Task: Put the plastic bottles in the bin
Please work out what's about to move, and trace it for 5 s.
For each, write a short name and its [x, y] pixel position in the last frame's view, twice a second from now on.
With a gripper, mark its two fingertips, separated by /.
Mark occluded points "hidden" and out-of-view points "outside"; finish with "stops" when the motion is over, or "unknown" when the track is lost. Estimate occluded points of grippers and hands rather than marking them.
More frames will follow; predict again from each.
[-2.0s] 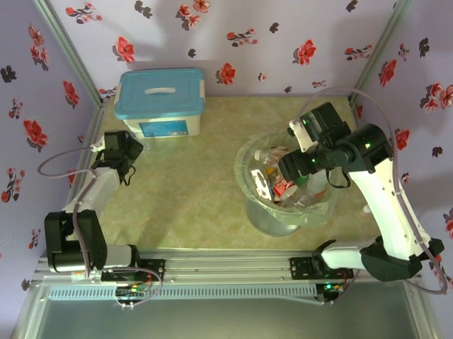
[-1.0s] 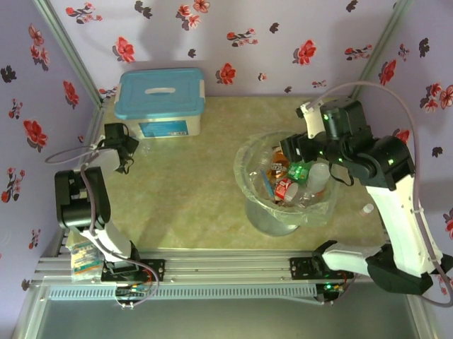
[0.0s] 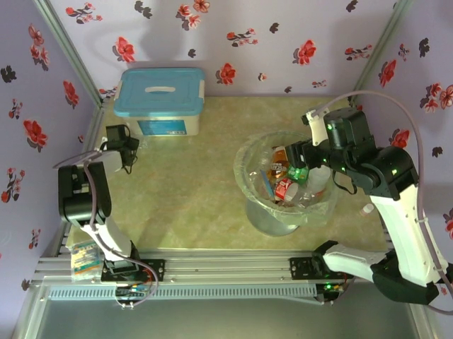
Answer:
clear water bottle with blue label: [133, 142] [130, 145] [129, 148] [128, 150] [144, 134] [167, 119] [191, 115] [205, 114] [203, 115] [213, 124] [220, 141]
bin with plastic liner: [285, 182] [285, 182] [285, 182] [285, 182] [285, 182] [285, 182] [285, 182] [282, 181] [264, 178] [247, 176] [243, 176]
brown Nescafe bottle: [278, 165] [278, 165] [278, 165] [278, 165] [278, 165] [278, 165] [278, 165] [277, 164] [254, 161] [235, 162] [231, 162]
robot's left gripper: [126, 153]/[129, 141] [119, 161]/[121, 138] [123, 156]/[122, 138] [122, 156]/[121, 142] [134, 140]/[137, 126] [162, 113]/[171, 104] [189, 106]/[197, 100] [202, 105]/[211, 100] [201, 109]/[211, 104] [206, 113]/[215, 108] [219, 136]/[230, 129]
robot's right gripper: [291, 147]/[315, 138] [293, 148]/[316, 139] [296, 152]/[320, 144] [296, 152]/[319, 143] [294, 150]/[317, 143] [319, 144]/[342, 144] [346, 165]/[359, 168] [331, 172]/[338, 175] [309, 162]/[314, 165] [282, 141]/[296, 145] [300, 123]/[315, 128]

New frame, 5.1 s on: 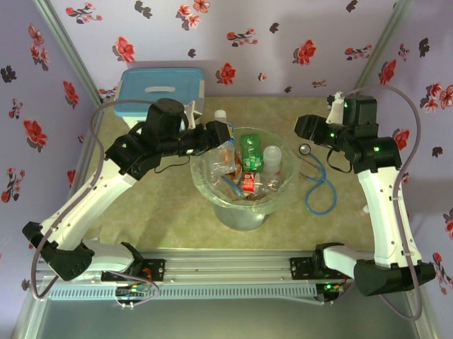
clear water bottle with blue label: [222, 145] [237, 159] [237, 165] [237, 165] [237, 164] [234, 163] [217, 166] [210, 167] stops
bin with plastic liner: [243, 176] [243, 176] [243, 176] [243, 176] [243, 176] [240, 175] [225, 175] [217, 174] stops
brown Nescafe bottle: [231, 162] [231, 163] [231, 165] [231, 165] [231, 165] [227, 163] [208, 166] [199, 167] stops
robot's left gripper: [218, 136]/[230, 129] [211, 137]/[231, 129] [230, 140]/[240, 138] [231, 144]/[242, 142] [183, 117]/[200, 111] [135, 144]/[154, 133] [118, 158]/[138, 145] [110, 172]/[133, 159] [109, 168]/[132, 157] [112, 161]/[136, 153] [115, 160]/[140, 154]
robot's right gripper: [299, 124]/[314, 128] [299, 123]/[314, 128] [288, 124]/[303, 126] [289, 126]/[304, 128] [291, 164]/[303, 165] [279, 171]/[288, 173] [256, 160]/[264, 161] [278, 128]/[301, 134] [305, 160]/[330, 166] [309, 157]/[334, 162] [311, 156]/[335, 163]

